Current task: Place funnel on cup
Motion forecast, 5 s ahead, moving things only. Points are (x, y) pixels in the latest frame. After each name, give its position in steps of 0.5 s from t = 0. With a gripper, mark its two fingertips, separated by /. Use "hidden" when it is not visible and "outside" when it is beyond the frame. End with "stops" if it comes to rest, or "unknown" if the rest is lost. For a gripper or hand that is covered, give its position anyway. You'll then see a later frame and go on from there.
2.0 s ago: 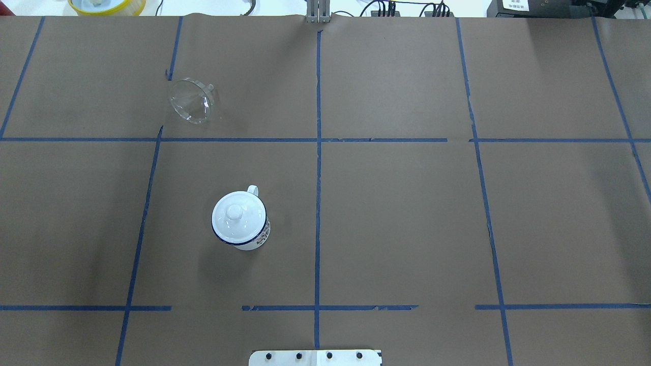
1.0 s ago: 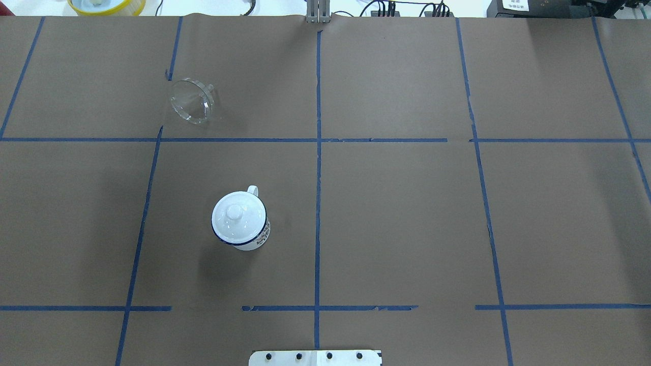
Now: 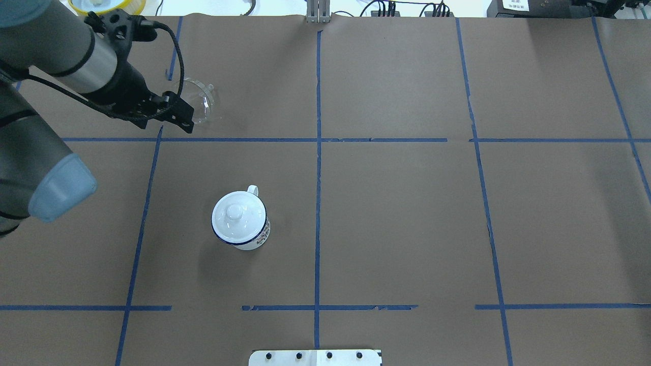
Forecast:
white round lid: (238, 217) (238, 217) (238, 217) (239, 217) (242, 217) (231, 210) (206, 188) (177, 193) stops
robot's left gripper: (150, 127)/(193, 131) (202, 193)/(246, 188) (213, 212)/(254, 207) (224, 212)/(251, 208) (232, 210)/(248, 208) (215, 200)/(232, 197) (176, 181)/(193, 179) (164, 188)/(179, 187) (160, 191)/(179, 191) (149, 172)/(188, 168) (170, 129)/(202, 106)

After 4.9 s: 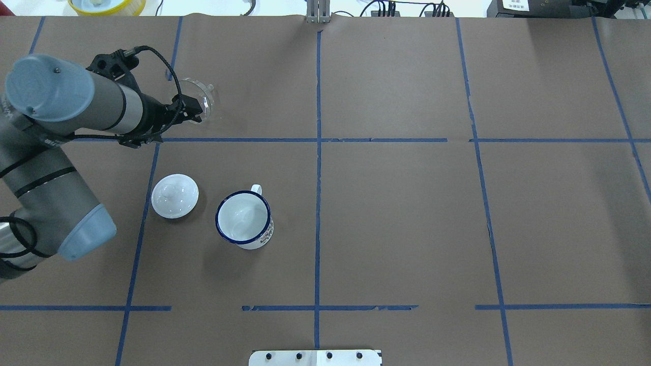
clear glass funnel: (193, 101) (194, 101) (195, 102) (198, 98) (189, 96) (172, 94) (167, 105) (193, 146) (218, 187) (237, 211) (242, 214)
robot's left gripper: (162, 139)/(198, 121) (187, 107)/(209, 78) (190, 99)/(208, 70) (201, 87)/(209, 73) (211, 68)/(211, 67) (195, 52)/(196, 51) (191, 93)/(192, 91) (232, 181)/(234, 180) (253, 200)/(255, 199) (267, 198)/(270, 197) (251, 201)/(284, 189)

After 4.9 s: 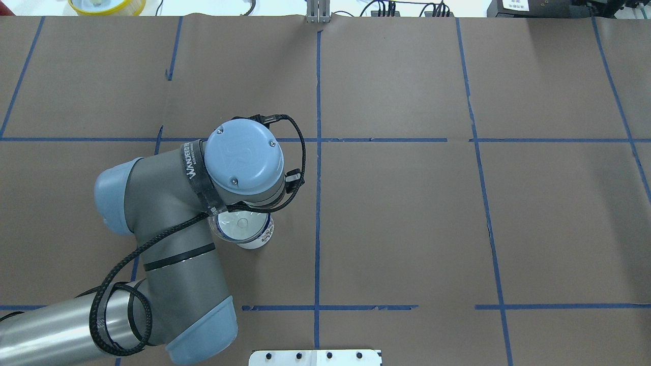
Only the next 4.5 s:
robot's left gripper: (257, 201)/(280, 192) (245, 199)/(287, 183) (192, 123)/(238, 116) (2, 60)/(50, 68) outside outside stops

